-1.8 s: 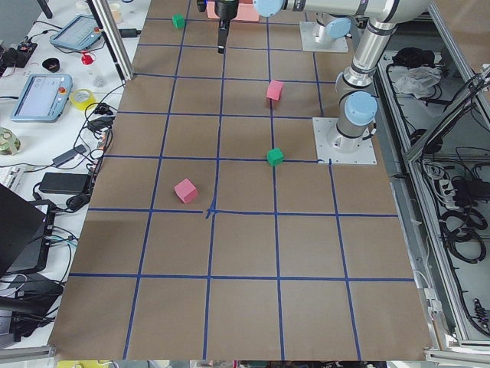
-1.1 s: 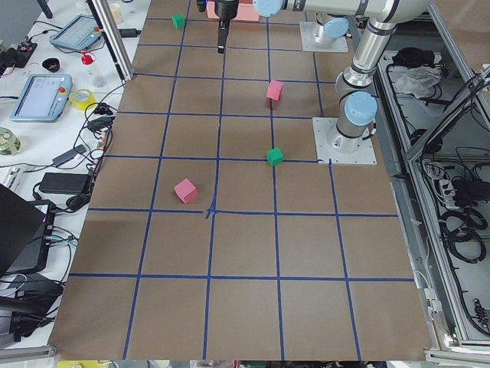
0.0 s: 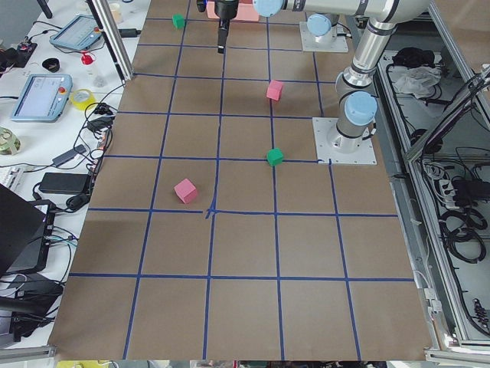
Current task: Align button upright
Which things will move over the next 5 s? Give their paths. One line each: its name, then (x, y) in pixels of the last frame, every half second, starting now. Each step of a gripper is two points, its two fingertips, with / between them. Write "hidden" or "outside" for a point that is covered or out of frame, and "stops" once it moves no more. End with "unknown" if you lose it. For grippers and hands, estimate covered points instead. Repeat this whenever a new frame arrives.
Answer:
robot's right gripper: outside outside outside outside outside outside (227, 4)/outside (227, 6)/outside (227, 7)/outside (229, 9)/(230, 0) (230, 10)/(232, 1)

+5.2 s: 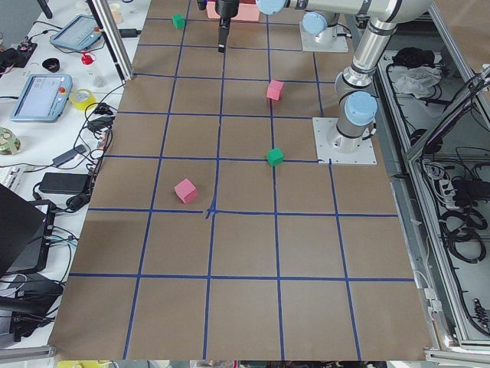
robot's right gripper: (231, 10)/(232, 2) (234, 11)/(235, 4) (235, 11)/(235, 6) (234, 9)/(235, 6) (231, 3)/outside outside outside (210, 10)/(211, 5) (214, 42)/(216, 37) (217, 68)/(219, 64) (218, 76)/(219, 72)

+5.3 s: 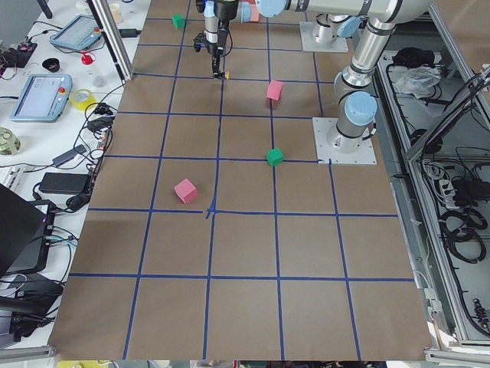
robot's left gripper: (220, 55)/(222, 40) (220, 55)/(221, 40) (220, 54)/(221, 39) (220, 54)/(221, 39) (220, 55)/(222, 40) (220, 55)/(221, 40) (219, 54)/(220, 39) (221, 65)/(222, 50) (222, 76)/(221, 61) (225, 87)/(223, 74) (229, 87)/(227, 73)
robot's right gripper: (218, 78)/(219, 74) (221, 80)/(221, 75) (221, 80)/(221, 76) (222, 80)/(222, 76) (222, 81)/(223, 75) (220, 76)/(220, 66) (217, 43)/(218, 33) (225, 8)/outside outside stops

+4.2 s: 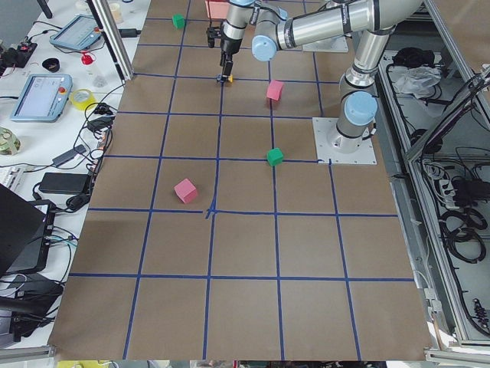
yellow-capped push button: (225, 78) (225, 78) (225, 78) (225, 78) (225, 78) (225, 77) (224, 76) (217, 70) (210, 65) (208, 63) (205, 61)
robot's left gripper: (223, 81)/(222, 67) (227, 87)/(225, 74) (228, 85)/(227, 72) (227, 82)/(228, 69) (228, 85)/(229, 73) (228, 87)/(229, 77) (227, 83)/(228, 78) (221, 76)/(221, 72) (214, 67)/(214, 62) (214, 63)/(212, 58) (214, 61)/(209, 57)

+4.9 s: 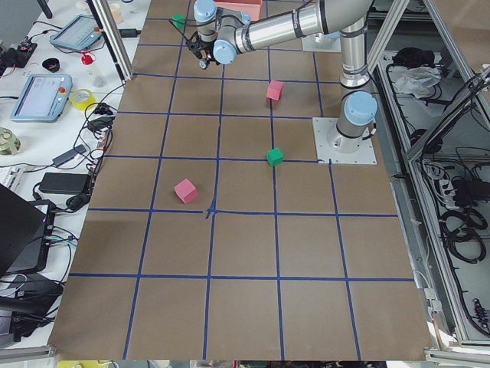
yellow-capped push button: (205, 61) hidden hidden hidden hidden hidden hidden (217, 73) stops
robot's left gripper: (214, 62)/(210, 57) (217, 60)/(211, 57) (223, 64)/(217, 62) (224, 67)/(218, 65) (224, 71)/(215, 68) (218, 67)/(202, 59) (218, 47)/(202, 34) (224, 35)/(214, 16) (220, 46)/(224, 31) (218, 53)/(222, 38) (217, 58)/(221, 43)

